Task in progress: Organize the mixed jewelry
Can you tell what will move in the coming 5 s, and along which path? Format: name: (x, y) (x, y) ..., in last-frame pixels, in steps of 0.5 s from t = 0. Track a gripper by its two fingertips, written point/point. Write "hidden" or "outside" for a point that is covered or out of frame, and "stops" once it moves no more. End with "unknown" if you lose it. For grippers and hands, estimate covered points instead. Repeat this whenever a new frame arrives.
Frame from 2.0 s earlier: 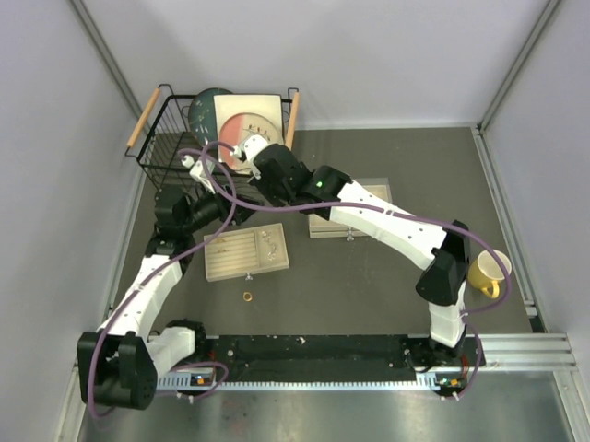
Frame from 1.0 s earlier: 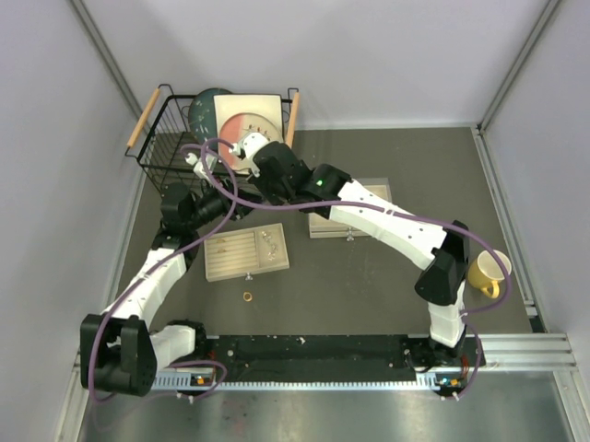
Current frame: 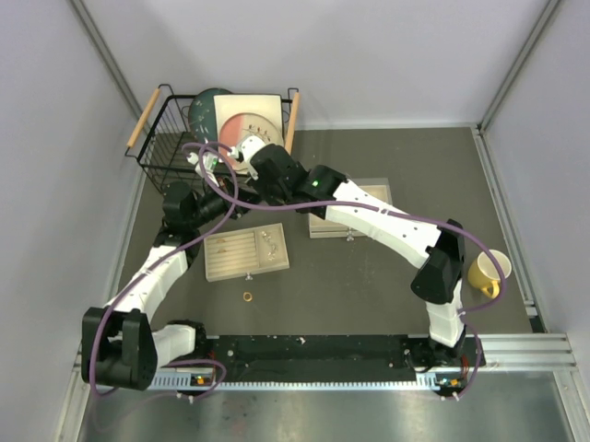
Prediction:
robot's left gripper: (265, 196)/(265, 196) (265, 196)/(265, 196) (262, 201)/(262, 201) (264, 214)/(264, 214) (264, 216)/(264, 216) (265, 217)/(265, 217) (265, 217)/(265, 217) (265, 217)/(265, 217) (265, 217)/(265, 217) (244, 203)/(248, 209) (192, 202)/(204, 205)
robot's right gripper: (269, 190)/(269, 190) (266, 194)/(269, 191) (279, 189)/(291, 176) (277, 218)/(284, 202) (271, 223)/(276, 210) (269, 218)/(272, 209) (269, 218)/(271, 212) (268, 217)/(269, 213) (268, 215)/(269, 214) (275, 206)/(275, 206) (265, 216)/(265, 215)

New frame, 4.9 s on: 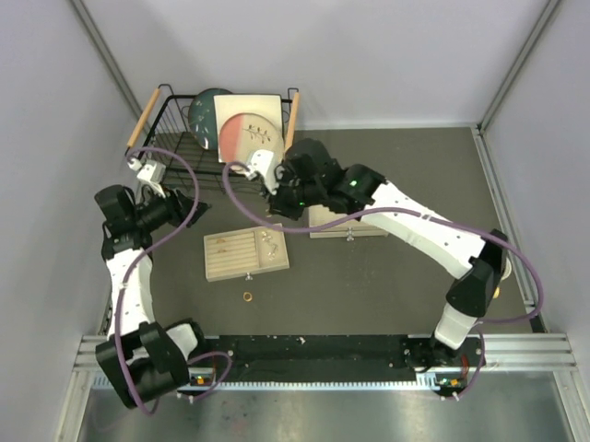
beige jewelry drawer tray: (246, 251) (246, 251) (246, 251) (246, 251) (245, 255) (244, 260) (243, 262) (244, 261) (247, 261) (260, 262) (269, 263)
robot's left gripper: (200, 200)/(211, 203) (177, 227)/(192, 225) (180, 241)/(193, 238) (183, 239)/(196, 236) (196, 237)/(208, 235) (202, 233)/(215, 232) (194, 233)/(207, 231) (183, 247)/(197, 247) (193, 260)/(205, 263) (206, 261)/(218, 266) (218, 258)/(228, 263)
robot's right gripper: (270, 210)/(270, 209) (248, 232)/(248, 231) (242, 230)/(242, 229) (248, 231)/(248, 230) (248, 231)/(248, 230) (247, 232)/(247, 232) (253, 234)/(253, 233) (255, 232)/(255, 231) (258, 232)/(258, 232) (261, 233)/(261, 233) (270, 241)/(270, 240)

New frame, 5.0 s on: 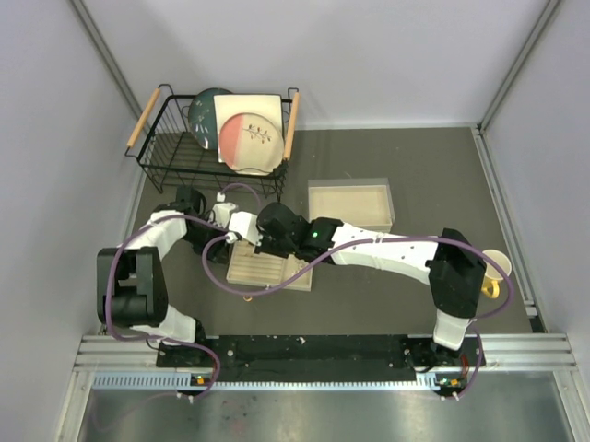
robot's left gripper: (219, 259)/(229, 264) (216, 248)/(227, 253) (187, 225)/(200, 226) (187, 223)/(200, 224) (188, 224)/(201, 225) stops
robot's right gripper: (270, 241)/(270, 240) (269, 245)/(269, 244) (262, 248)/(262, 247) (249, 256)/(249, 255) (249, 260)/(249, 259) stops

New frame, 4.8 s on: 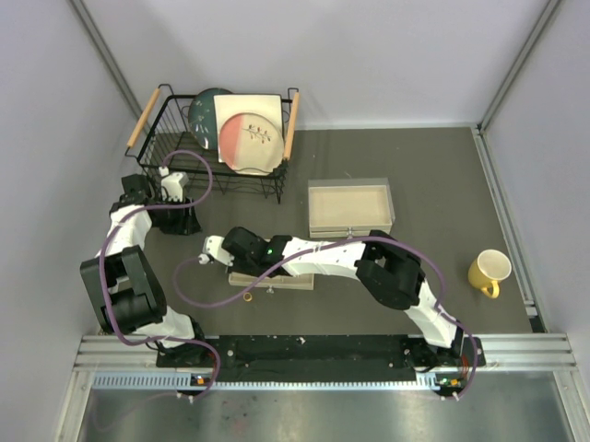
robot's left gripper: (189, 228)/(201, 229) (188, 227)/(200, 228) (187, 228)/(200, 229) (188, 228)/(200, 229) (190, 228)/(203, 229) (188, 224)/(200, 224) (187, 224)/(199, 225) (186, 224)/(198, 225) (186, 224)/(198, 225) (179, 222)/(191, 221) (176, 219)/(187, 219)
robot's right gripper: (248, 264)/(248, 263) (248, 265)/(248, 265) (248, 267)/(249, 262) (248, 259)/(250, 251) (259, 285)/(259, 279) (258, 301)/(257, 296) (266, 303)/(266, 300) (266, 294)/(266, 291) (264, 284)/(264, 282) (262, 289)/(262, 284) (250, 288)/(250, 282)

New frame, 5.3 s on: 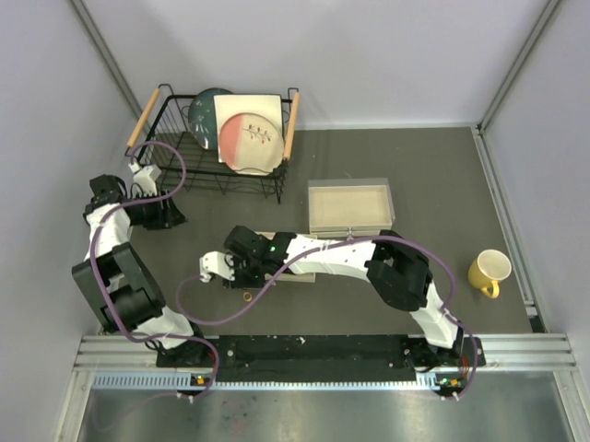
robot's left gripper: (175, 220)/(187, 220) (171, 218)/(182, 216) (171, 219)/(182, 217) (172, 220)/(183, 218) (169, 213)/(180, 210) (173, 193)/(180, 189) (233, 184)/(241, 188) (258, 185)/(266, 187) (268, 184)/(276, 185) (273, 183)/(279, 183) (277, 182)/(279, 182)
robot's right gripper: (244, 289)/(243, 282) (245, 296)/(245, 291) (247, 297)/(246, 293) (245, 295)/(245, 294) (250, 289)/(250, 288) (261, 246)/(262, 246) (276, 181)/(276, 181) (282, 177)/(283, 177) stops

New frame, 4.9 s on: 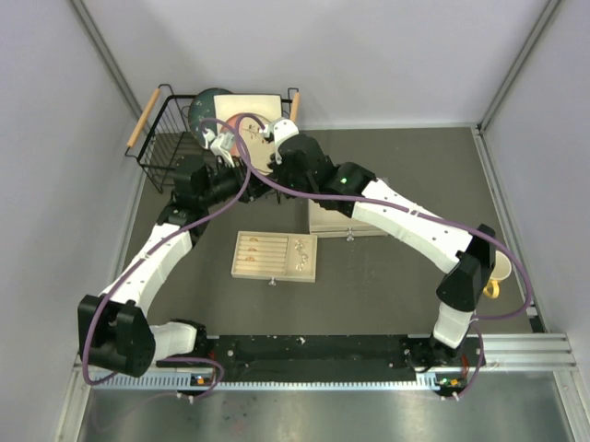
gold ring: hidden hidden (286, 200) (286, 206) (285, 209) (285, 210) (285, 210) (287, 206) (261, 239) hidden hidden
robot's left gripper: (276, 182)/(278, 182) (279, 183)/(279, 183) (283, 195)/(283, 195) (286, 205)/(286, 205) (286, 208)/(286, 208) (285, 208)/(285, 208) (285, 205)/(285, 209) (234, 185)/(244, 195) (188, 199)/(202, 201) (155, 214)/(170, 212) (151, 219)/(165, 216)
robot's right gripper: (283, 179)/(283, 178) (283, 181)/(284, 181) (288, 176)/(300, 166) (289, 206)/(296, 195) (287, 210)/(291, 200) (287, 208)/(289, 205) (288, 207)/(288, 207) (291, 203)/(291, 203) (261, 239)/(261, 238) (253, 256)/(253, 255) (249, 258)/(249, 258)

